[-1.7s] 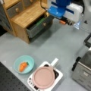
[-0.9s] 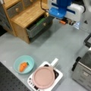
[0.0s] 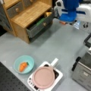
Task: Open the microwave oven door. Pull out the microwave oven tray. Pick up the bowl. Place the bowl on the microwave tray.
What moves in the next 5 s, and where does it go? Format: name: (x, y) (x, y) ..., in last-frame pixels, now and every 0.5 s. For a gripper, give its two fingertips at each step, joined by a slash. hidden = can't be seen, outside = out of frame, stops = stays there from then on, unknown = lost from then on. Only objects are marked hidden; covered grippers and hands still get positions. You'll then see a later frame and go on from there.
gripper: (72, 24)/(85, 27) (79, 27)/outside (84, 29)/outside (89, 31)/outside outside outside outside outside outside outside outside

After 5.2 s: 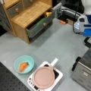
black-framed glass oven door: (88, 47) (87, 46) (86, 45) (83, 44) (80, 43) (79, 44) (78, 45) stops
gripper: outside outside (83, 38)/outside (79, 38)/outside (70, 40)/(81, 38) (66, 40)/(77, 37) (61, 37)/(72, 34) (59, 37)/(70, 33) (64, 38)/(75, 33) (70, 44)/(81, 38) (74, 46)/(85, 39)

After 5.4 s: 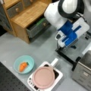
gripper: (77, 47)/(87, 39) (78, 48)/(88, 40) (79, 48)/(89, 40) (79, 49)/(89, 40) (79, 50)/(89, 41) (82, 52)/outside (83, 52)/outside (86, 52)/outside (89, 52)/outside (89, 54)/outside (89, 55)/outside

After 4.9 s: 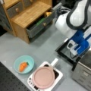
gripper: (89, 55)/outside outside outside outside (87, 44)/(89, 44) (86, 43)/(86, 42) (83, 44)/(89, 40) (83, 48)/outside (87, 51)/outside (83, 52)/outside (84, 54)/outside

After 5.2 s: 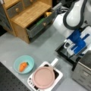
silver metal oven tray: hidden hidden hidden hidden (89, 53) (88, 51) (85, 48) (83, 46) (83, 47) stops
gripper: (86, 55)/outside (89, 55)/outside (89, 54)/outside outside outside (84, 45)/(86, 44) (80, 43)/(82, 41) (78, 42)/(82, 39) (76, 45)/(85, 37) (75, 45)/(84, 37) (72, 43)/(82, 39)

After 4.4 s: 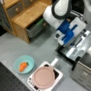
gripper: (76, 45)/(85, 37) (72, 43)/(82, 38) (72, 38)/(85, 38) (69, 32)/(82, 34) (63, 28)/(76, 32) (56, 33)/(69, 37) (38, 34)/(50, 39) (25, 35)/(35, 41) (16, 39)/(26, 46) (9, 39)/(18, 46) (7, 43)/(16, 50)

